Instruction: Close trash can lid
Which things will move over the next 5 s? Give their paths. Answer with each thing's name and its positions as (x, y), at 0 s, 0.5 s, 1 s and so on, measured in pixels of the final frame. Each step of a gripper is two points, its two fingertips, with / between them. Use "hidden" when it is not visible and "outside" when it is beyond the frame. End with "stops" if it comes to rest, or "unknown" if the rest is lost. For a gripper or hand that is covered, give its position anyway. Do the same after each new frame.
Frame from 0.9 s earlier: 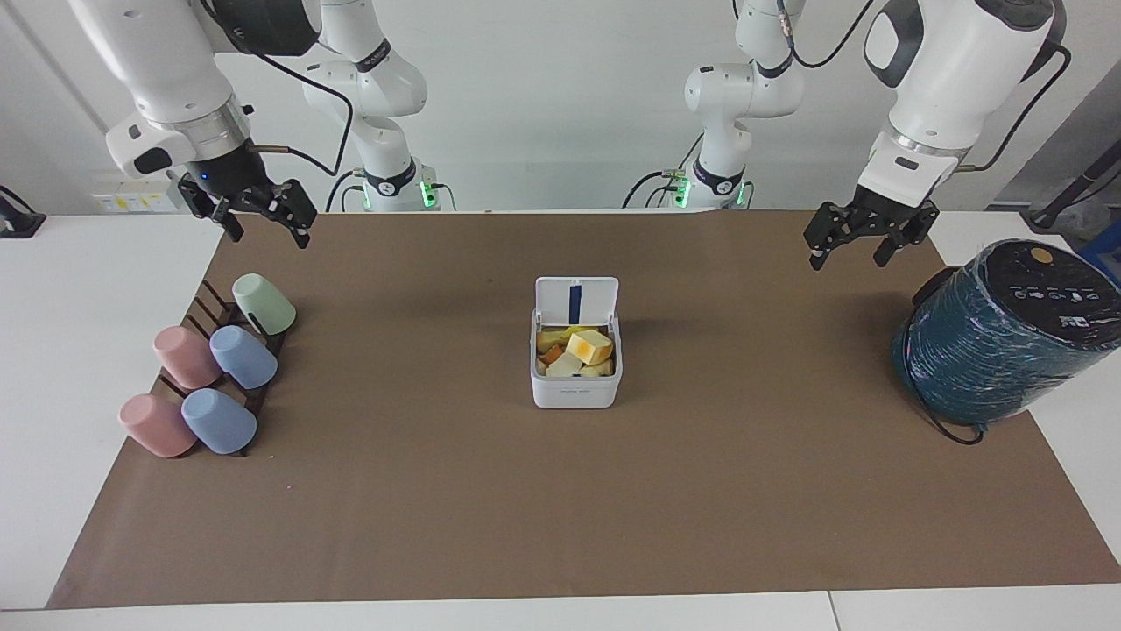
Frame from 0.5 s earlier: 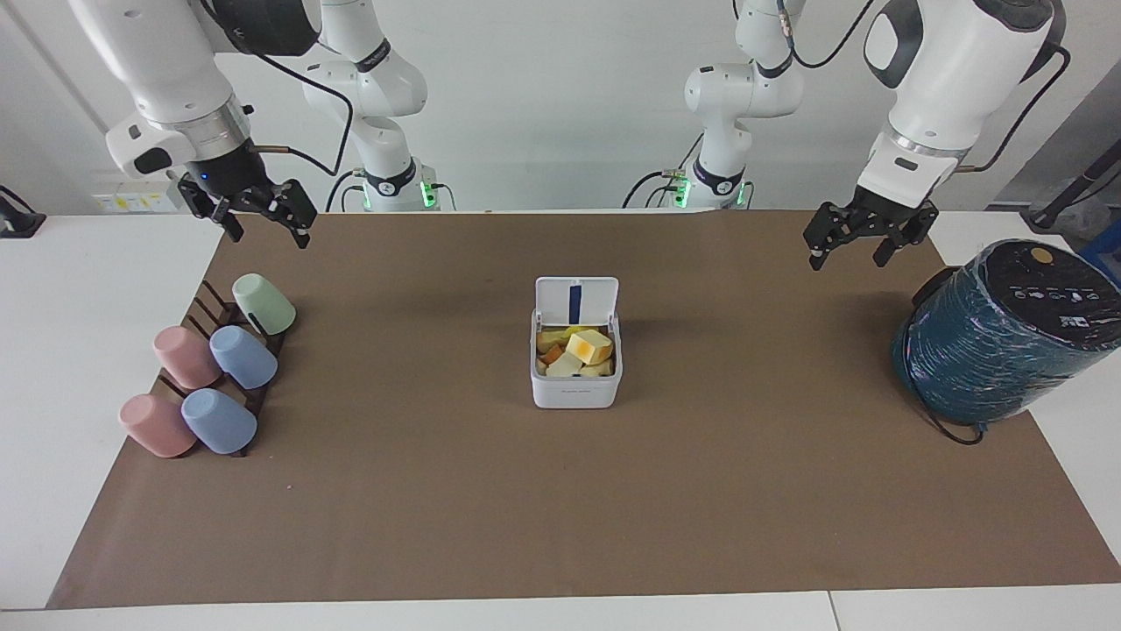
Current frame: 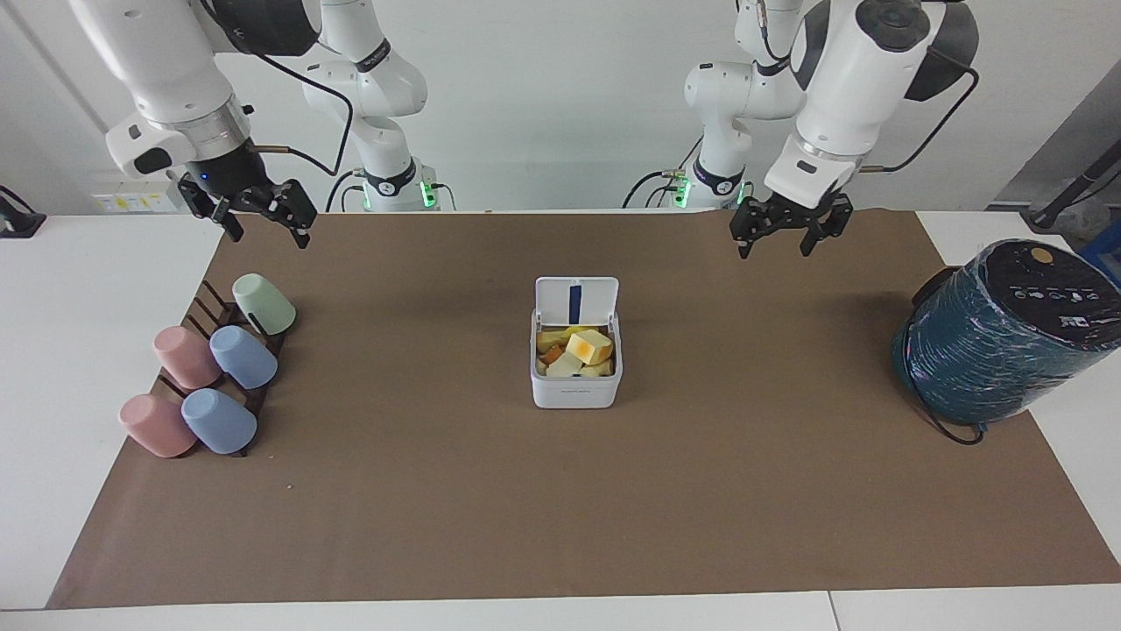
white trash can lid: (576, 301) (576, 301) (576, 301) (576, 301) (576, 307) (575, 313) (575, 325) (576, 337) stops
robot's left gripper: (748, 254)/(805, 250) (667, 242)/(691, 239) (622, 238)/(630, 237) (587, 262)/(594, 261) (592, 289)/(594, 288) (589, 316)/(591, 316) (587, 330)/(588, 330) (584, 349)/(585, 348) (589, 362)/(590, 361) stops

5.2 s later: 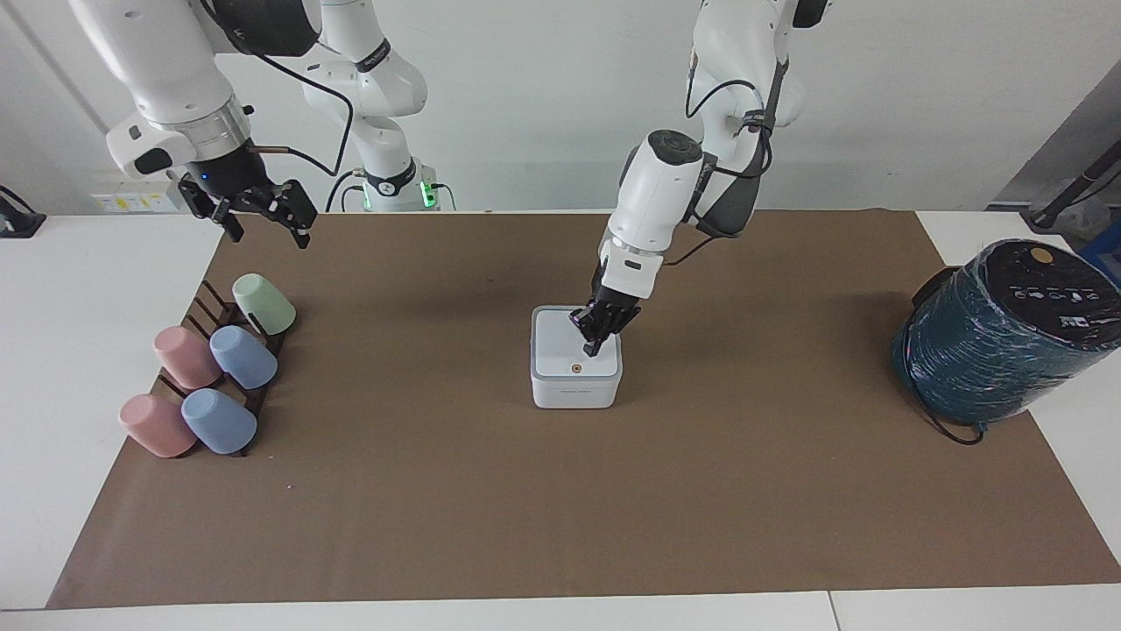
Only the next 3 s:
robot's left gripper: (591, 356)/(593, 356) (671, 321)/(673, 321) (787, 268)/(793, 268) (808, 235)/(837, 233) (822, 222)/(877, 218) (846, 215)/(902, 213) (845, 213)/(902, 211)

